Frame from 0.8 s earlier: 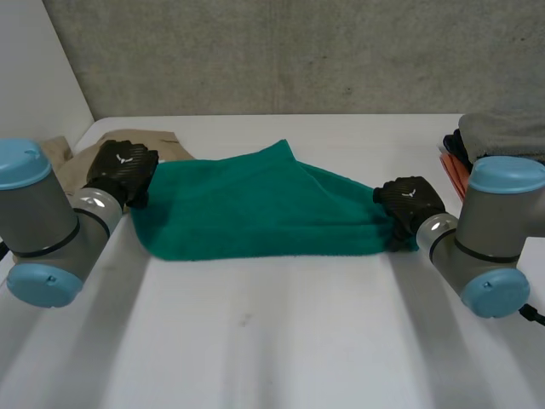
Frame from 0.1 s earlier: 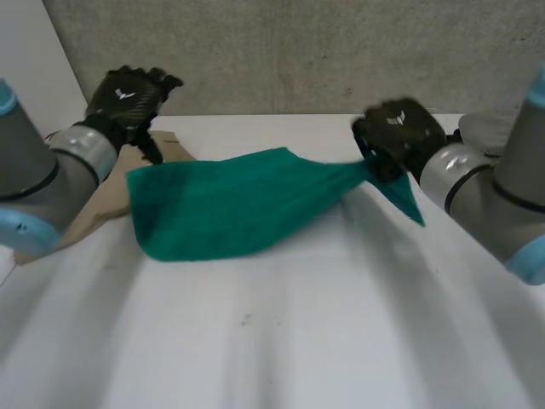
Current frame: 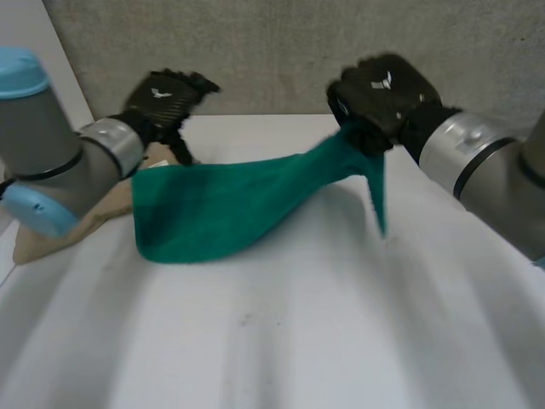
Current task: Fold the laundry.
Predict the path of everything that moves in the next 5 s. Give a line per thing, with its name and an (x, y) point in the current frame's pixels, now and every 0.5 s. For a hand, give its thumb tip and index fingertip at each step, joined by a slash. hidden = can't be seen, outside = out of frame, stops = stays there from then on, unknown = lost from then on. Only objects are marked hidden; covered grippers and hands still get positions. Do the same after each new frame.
green towel: (243, 198) (294, 220) (288, 138) (288, 228) (288, 227) (287, 218) (274, 191) (226, 193) (188, 149) (196, 151) (229, 191)
left black-gloved robot hand: (187, 161)/(217, 89) (274, 220)/(297, 181) (199, 119)/(213, 92) (204, 261)/(221, 222) (212, 248)/(244, 205) (218, 238)/(259, 195) (210, 212)/(235, 185) (182, 120)/(191, 105) (162, 72)/(174, 57) (147, 68)/(162, 55) (147, 149)/(158, 134)
right black-gloved robot hand: (356, 142)/(343, 126) (341, 84)/(330, 66) (383, 91)/(371, 73) (362, 246)/(345, 191) (361, 254)/(354, 218) (358, 225)/(357, 206) (361, 86)/(353, 73) (372, 135)/(363, 101) (297, 217)/(290, 158) (270, 216)/(267, 183) (344, 188)/(332, 164)

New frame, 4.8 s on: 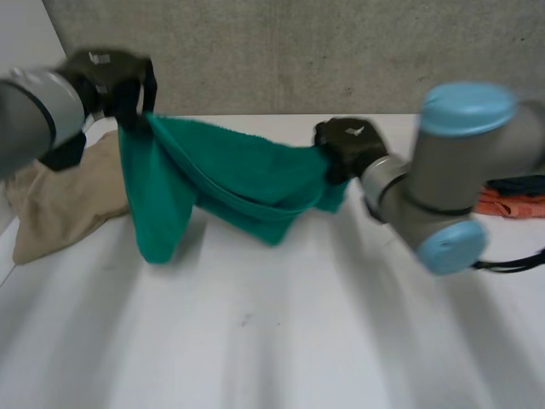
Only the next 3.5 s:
green towel: (221, 179) (241, 210) (260, 241) (275, 232) (287, 196) (291, 126) (289, 53) (305, 171)
left black-gloved robot hand: (139, 130)/(149, 116) (159, 179)/(170, 162) (179, 228)/(192, 208) (161, 218)/(173, 199) (118, 168)/(128, 152) (92, 138)/(101, 124) outside (143, 243)/(156, 228)
right black-gloved robot hand: (330, 178)/(321, 157) (364, 204)/(349, 174) (397, 230)/(378, 192) (438, 202)/(420, 168) (484, 139)/(472, 117) (512, 101)/(503, 87) outside (490, 233)/(478, 222)

